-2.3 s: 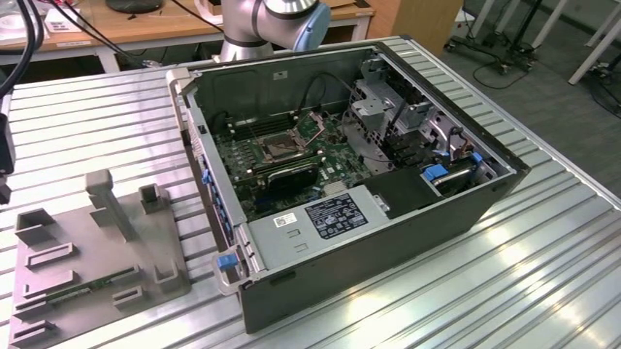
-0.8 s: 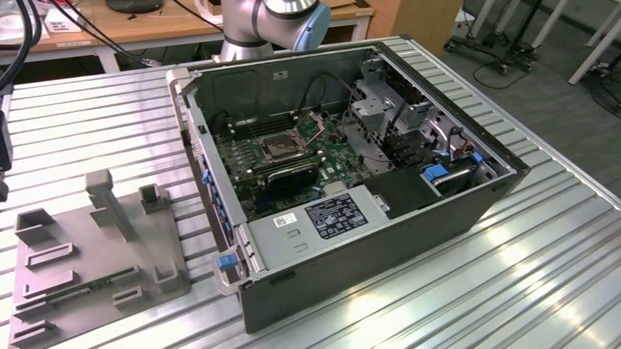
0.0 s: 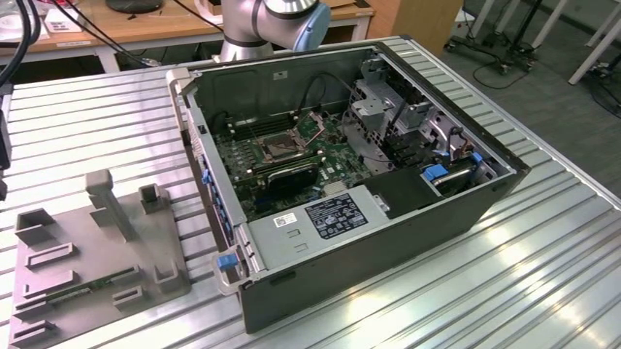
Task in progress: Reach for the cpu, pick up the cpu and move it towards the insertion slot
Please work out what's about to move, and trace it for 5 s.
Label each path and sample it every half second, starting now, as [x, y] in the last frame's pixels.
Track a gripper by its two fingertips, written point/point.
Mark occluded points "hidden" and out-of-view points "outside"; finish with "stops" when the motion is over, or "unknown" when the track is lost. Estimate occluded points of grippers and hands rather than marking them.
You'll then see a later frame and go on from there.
gripper: [116, 211]/[76, 217] [116, 211]/[75, 216] [116, 210]/[75, 215] [115, 209]/[74, 214] [114, 207]/[73, 212] [113, 205]/[71, 211] [112, 204]/[70, 209] [112, 202]/[69, 208] [111, 201]/[68, 206] stops

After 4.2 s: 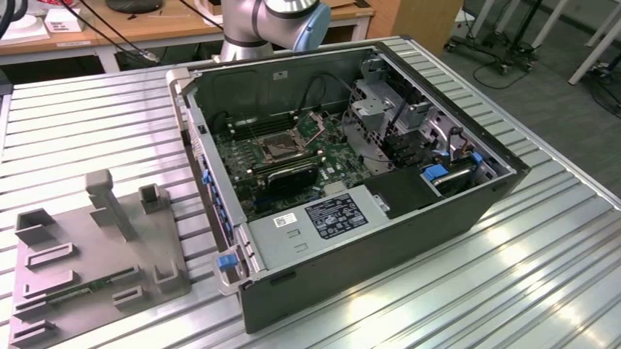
gripper: [110, 200]/[68, 206] [109, 199]/[66, 204] [108, 197]/[65, 202] [107, 194]/[63, 200] [106, 192]/[61, 197] [104, 189]/[59, 194] [103, 187]/[58, 192] [102, 185]/[57, 190] [101, 183]/[55, 188] stops

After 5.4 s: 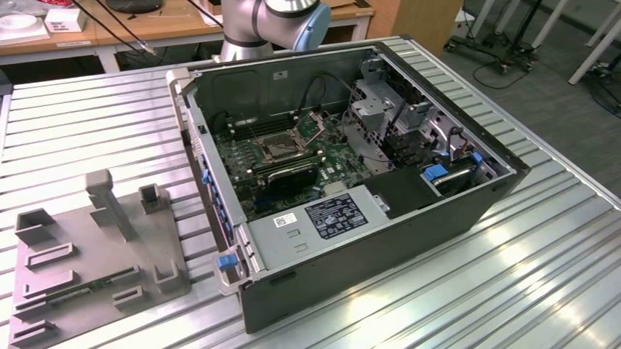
gripper: [99, 179]/[53, 184] [99, 178]/[52, 183] [98, 177]/[51, 182] [97, 176]/[51, 181] [97, 175]/[50, 180] [96, 174]/[49, 179] [96, 173]/[48, 178] [95, 172]/[47, 177] [95, 171]/[47, 176] [101, 170]/[54, 175] [111, 169]/[65, 174]

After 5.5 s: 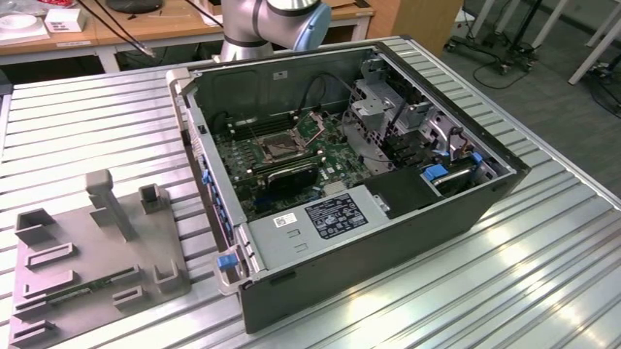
gripper: [115, 169]/[68, 174] [120, 169]/[74, 173] [127, 168]/[81, 173] [133, 167]/[87, 172] [139, 167]/[94, 171] [144, 166]/[100, 171] [147, 166]/[103, 170] [151, 165]/[107, 170] [153, 165]/[109, 170] [157, 165]/[113, 169] [160, 164]/[116, 169]

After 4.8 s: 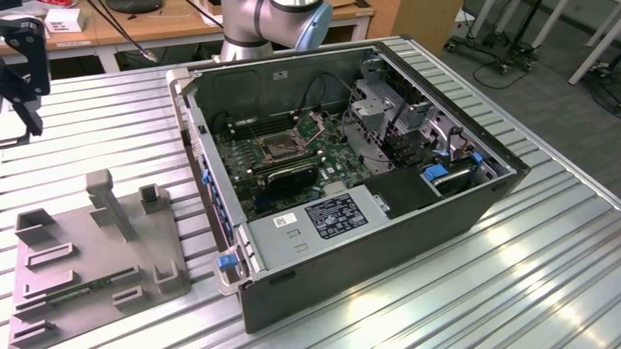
square silver CPU: [1, 131] [4, 130] [7, 130] [10, 129] [13, 129] [17, 128] [21, 128] [24, 127] [28, 127] [30, 126] [33, 126]
gripper: [159, 165]/[115, 169] [161, 164]/[118, 169] [164, 164]/[121, 169] [166, 164]/[123, 168] [168, 164]/[125, 168] [172, 163]/[129, 168] [175, 163]/[132, 167] [177, 163]/[135, 167] [180, 162]/[138, 167] [183, 162]/[141, 166] [185, 162]/[143, 166]

